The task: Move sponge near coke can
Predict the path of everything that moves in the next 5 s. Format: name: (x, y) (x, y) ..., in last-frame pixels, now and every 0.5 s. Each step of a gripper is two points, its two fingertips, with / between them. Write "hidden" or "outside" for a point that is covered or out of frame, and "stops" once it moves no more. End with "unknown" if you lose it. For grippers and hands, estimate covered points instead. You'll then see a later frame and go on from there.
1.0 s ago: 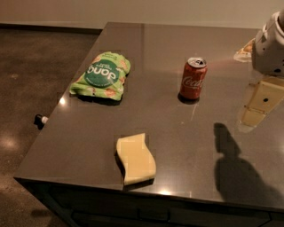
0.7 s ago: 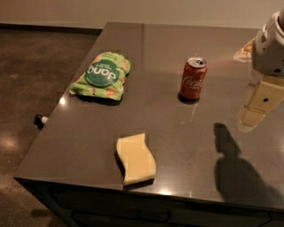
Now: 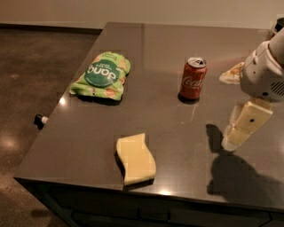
yellow sponge: (136, 159) (136, 159) (136, 159) (136, 160) (135, 160) (136, 153) (148, 136) (170, 112) (188, 97) (196, 101) (205, 105)
robot gripper: (221, 78)/(227, 148) (197, 98)/(205, 174) (167, 121)/(177, 204) (148, 129)/(156, 203) (130, 136)/(135, 202) (130, 135)/(132, 176) (141, 122)/(142, 148) (163, 100)/(163, 123) (182, 86)/(180, 107) (194, 85)/(187, 111) (205, 84)/(193, 115)

